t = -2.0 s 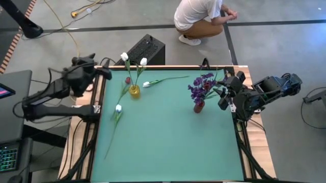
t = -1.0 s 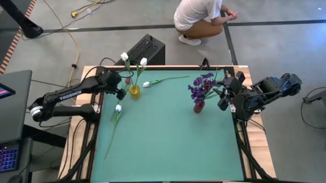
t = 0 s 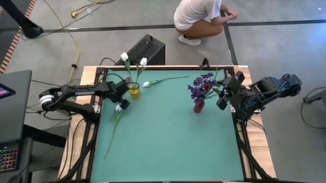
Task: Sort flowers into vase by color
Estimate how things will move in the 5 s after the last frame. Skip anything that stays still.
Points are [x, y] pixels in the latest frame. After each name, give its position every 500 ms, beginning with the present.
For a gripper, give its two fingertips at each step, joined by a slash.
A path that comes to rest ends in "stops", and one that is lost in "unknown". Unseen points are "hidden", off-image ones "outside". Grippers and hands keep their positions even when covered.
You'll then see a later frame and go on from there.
red tulip: [123, 92] [123, 92] [123, 92] [123, 91] [120, 82] [111, 74] [115, 79] [125, 106] [144, 130] [151, 130] [158, 131]
robot's left gripper: [117, 98]/[125, 104] [118, 101]/[123, 105] [120, 104]/[120, 104] [121, 101]/[121, 101] [119, 93]/[119, 93] [111, 80]/[111, 80] [117, 85]/[117, 85] [131, 119]/[131, 119] [147, 132]/[147, 132] [160, 134]/[160, 134] [162, 131]/[162, 131]
robot's right gripper: [213, 88]/[218, 82] [212, 89]/[217, 82] [211, 90]/[216, 84] [211, 90]/[216, 84] [210, 91]/[214, 84] [205, 90]/[209, 83] [202, 91]/[206, 83] [192, 110]/[194, 101] [182, 134]/[183, 125] [168, 133]/[170, 125] [161, 137]/[163, 128]

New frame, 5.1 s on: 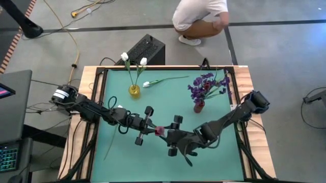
red tulip: [159, 131] [159, 132] [165, 133] [210, 126] [215, 105] [216, 97] [214, 95] [213, 95] [207, 98] [185, 107] [174, 112]
red vase with purple flowers: [203, 93] [203, 93] [203, 93] [203, 93] [203, 93] [203, 91] [198, 87] [183, 81] [176, 83] stops
robot's left gripper: [162, 131]/[162, 131] [162, 131]/[162, 131] [164, 126]/[163, 132] [164, 125]/[162, 134] stops
robot's right gripper: [160, 135]/[162, 127] [160, 130]/[160, 128] [171, 125]/[171, 125] [201, 120]/[201, 120] [208, 104]/[208, 104] [209, 97]/[209, 97] [208, 99]/[208, 98] [208, 99]/[208, 99] [206, 103]/[206, 103] [179, 117]/[179, 117] [164, 123]/[164, 123]

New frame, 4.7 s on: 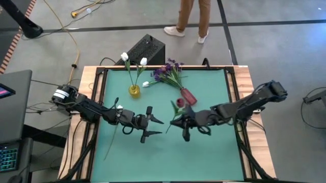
red tulip: [177, 111] [171, 113] [166, 114] [161, 115] [161, 116] [162, 117] [162, 118] [163, 117] [164, 117] [164, 117] [161, 114]
robot's left gripper: [164, 124]/[162, 132] [164, 120]/[163, 128] [164, 123]/[163, 129] [163, 126]/[163, 126] [162, 121]/[162, 121] stops
robot's right gripper: [171, 122]/[171, 122] [163, 126]/[163, 126] [161, 122]/[161, 121] [161, 123]/[161, 120] [172, 113]/[176, 105] [180, 93]/[187, 88] [183, 94]/[189, 89] [181, 96]/[187, 91] [180, 97]/[185, 92] [180, 99]/[185, 94] [181, 102]/[186, 96]

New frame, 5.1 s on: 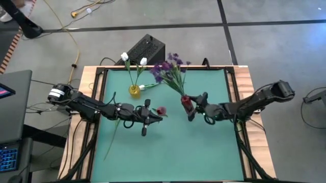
red tulip: [161, 113] [159, 113] [155, 112] [151, 111] [153, 114] [155, 115] [160, 112] [162, 112] [158, 111] [151, 109] [148, 106]
red vase with purple flowers: [175, 82] [174, 87] [171, 93] [168, 99] [167, 100] [167, 100] [168, 100] [169, 100] [166, 100] [162, 99] [160, 98]
robot's left gripper: [163, 119]/[163, 119] [163, 117]/[163, 117] [167, 115]/[167, 115] [171, 113]/[171, 113] [173, 112]/[173, 112] [173, 112]/[173, 112] [174, 112]/[174, 112] [174, 113]/[174, 113] [174, 112]/[175, 115] [170, 109]/[171, 115] [171, 110]/[171, 116]
robot's right gripper: [182, 103]/[187, 96] [180, 108]/[185, 101] [176, 116]/[179, 108] [174, 117]/[178, 109] [173, 119]/[176, 110] [172, 120]/[175, 111] [172, 119]/[174, 110] stops

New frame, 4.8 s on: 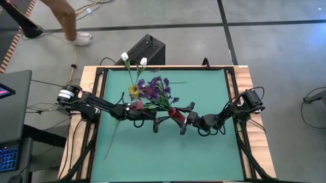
red tulip: [147, 107] [149, 106] [147, 102] [144, 99] [151, 92] [154, 90] [151, 93] [151, 93] [152, 94] [156, 98] [157, 101]
red vase with purple flowers: [160, 98] [160, 98] [158, 98] [157, 98] [166, 92] [170, 89] [168, 91] [168, 92] [169, 93] [174, 97] [178, 101]
robot's left gripper: [171, 109]/[172, 115] [170, 110]/[171, 116] [168, 107]/[169, 113] [166, 108]/[167, 114] [163, 111]/[164, 116] [166, 111]/[167, 116] [180, 107]/[182, 117] [187, 106]/[188, 119] [187, 106]/[189, 117] [186, 107]/[188, 115] [181, 110]/[183, 117]
robot's right gripper: [171, 117]/[174, 108] [171, 117]/[174, 108] [171, 116]/[175, 108] [171, 116]/[175, 108] [177, 110]/[181, 102] [182, 109]/[184, 101] [181, 110]/[183, 101] [181, 111]/[182, 102] [181, 111]/[182, 102] [181, 112]/[182, 103] [179, 114]/[182, 105]

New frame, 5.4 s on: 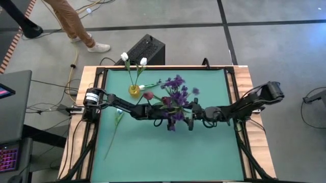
red tulip: [158, 101] [159, 101] [160, 100] [166, 96] [187, 82] [191, 77] [192, 77] [190, 80] [192, 83] stops
red vase with purple flowers: [178, 100] [179, 101] [180, 100] [185, 98] [206, 90] [207, 86] [206, 87] [205, 88] [208, 94] stops
robot's left gripper: [182, 110]/[183, 117] [180, 110]/[182, 117] [180, 109]/[182, 118] [173, 105]/[175, 117] [162, 104]/[165, 117] [160, 106]/[163, 119] stops
robot's right gripper: [177, 116]/[180, 106] [174, 116]/[177, 107] [174, 115]/[177, 107] [179, 110]/[182, 102] [192, 101]/[197, 95] [194, 100]/[199, 95] [195, 101]/[199, 96] [194, 103]/[199, 97] [194, 103]/[199, 96] stops

